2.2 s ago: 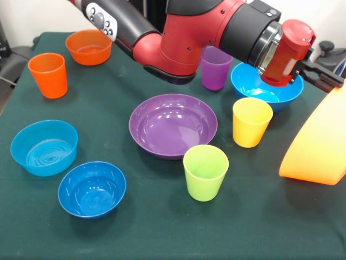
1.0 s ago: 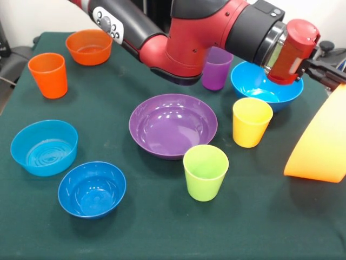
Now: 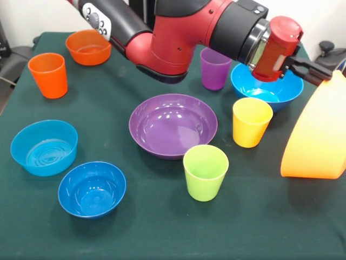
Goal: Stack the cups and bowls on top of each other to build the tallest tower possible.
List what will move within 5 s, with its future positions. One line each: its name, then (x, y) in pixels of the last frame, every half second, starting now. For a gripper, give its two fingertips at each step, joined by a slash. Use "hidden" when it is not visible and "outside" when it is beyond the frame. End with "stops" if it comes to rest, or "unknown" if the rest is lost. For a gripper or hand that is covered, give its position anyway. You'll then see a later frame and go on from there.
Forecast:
large orange bowl: (324, 129) (323, 128) (323, 126) (323, 123) (315, 121) (309, 119) (305, 118) (302, 117) (301, 116) (300, 116) (295, 116)
gripper: (329, 78)/(329, 78) (328, 78)/(328, 78) (326, 74)/(326, 74) (322, 70)/(322, 70) (303, 70)/(303, 70) (294, 69)/(294, 69) (290, 66)/(290, 66) (282, 68)/(282, 68) (279, 66)/(279, 66) (277, 66)/(277, 66) (269, 68)/(269, 68)

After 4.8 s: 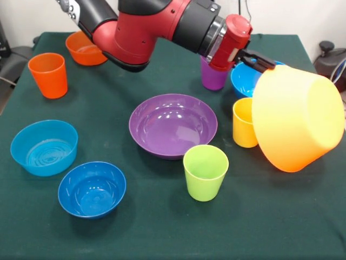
large orange bowl: (297, 116) (292, 116) (289, 116) (284, 118) (280, 120) (272, 124) (269, 129) stops
gripper: (273, 67)/(273, 67) (265, 68)/(265, 68) (261, 69)/(261, 69) (264, 64)/(253, 78) (261, 66)/(250, 80) (250, 73)/(238, 86) (237, 80)/(223, 91) (225, 83)/(211, 93) (224, 84)/(209, 94) (255, 78)/(236, 89) (321, 64)/(297, 76)

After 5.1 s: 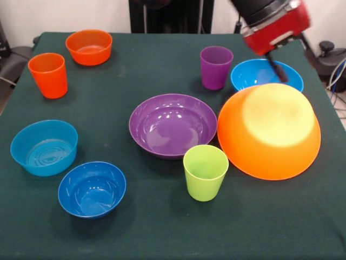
large orange bowl: (269, 132) (269, 132) (269, 132) (269, 132) (269, 132) (272, 130) (274, 134) (265, 143) stops
large sky-blue bowl: (267, 86) (267, 86) (267, 86) (267, 86) (267, 86) (268, 85) (264, 78) (258, 82) (254, 82) stops
gripper: (323, 64)/(299, 76) outside/(338, 67) outside/(337, 67) (338, 63)/(317, 66) (310, 64)/(291, 65) (288, 68)/(270, 68) (277, 76)/(260, 74) (269, 80)/(251, 78) (266, 81)/(247, 78) (274, 78)/(255, 75) (283, 72)/(262, 70)

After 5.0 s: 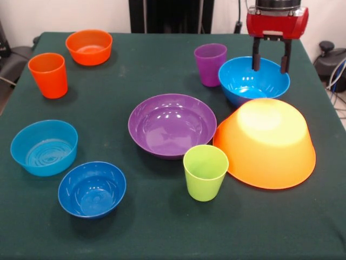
gripper: (283, 72)/(262, 70) (281, 72)/(260, 70) (263, 75)/(243, 71) (242, 76)/(223, 72) (231, 79)/(213, 75) (231, 80)/(213, 76) (231, 84)/(212, 81) (222, 84)/(204, 80) (214, 79)/(196, 75) (242, 82)/(223, 81) (259, 84)/(239, 85)

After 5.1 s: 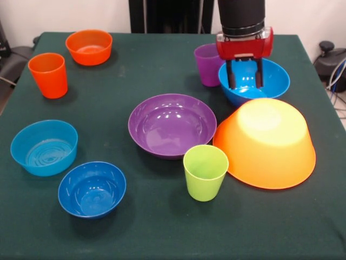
large sky-blue bowl: (254, 82) (254, 82) (254, 82) (254, 82) (254, 82) (254, 82) (256, 82) (262, 81) (270, 81) (272, 81) (272, 79)
gripper: (258, 86)/(238, 87) (262, 95)/(241, 96) (268, 94)/(248, 97) (255, 92)/(235, 94) (243, 83)/(223, 85) (240, 80)/(220, 82) (241, 83)/(222, 86) (248, 84)/(231, 88) (241, 88)/(241, 88) (242, 87)/(242, 87) (243, 84)/(243, 84)

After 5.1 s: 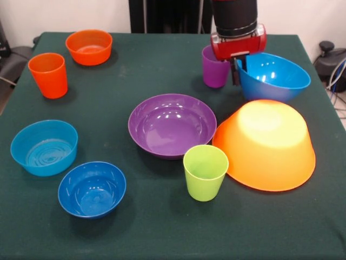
large sky-blue bowl: (272, 79) (283, 75) (294, 78) (299, 83) (298, 90) (295, 97) (290, 103) (285, 109) (283, 112) (281, 113) (279, 113)
gripper: (243, 83)/(243, 83) (251, 77)/(251, 77) (258, 77)/(258, 77) (262, 84)/(262, 84) (260, 89)/(260, 89) (257, 98)/(257, 98) (252, 104)/(252, 104) (245, 108)/(245, 108) (243, 110)/(243, 110) (247, 110)/(238, 110) (253, 109)/(230, 110)

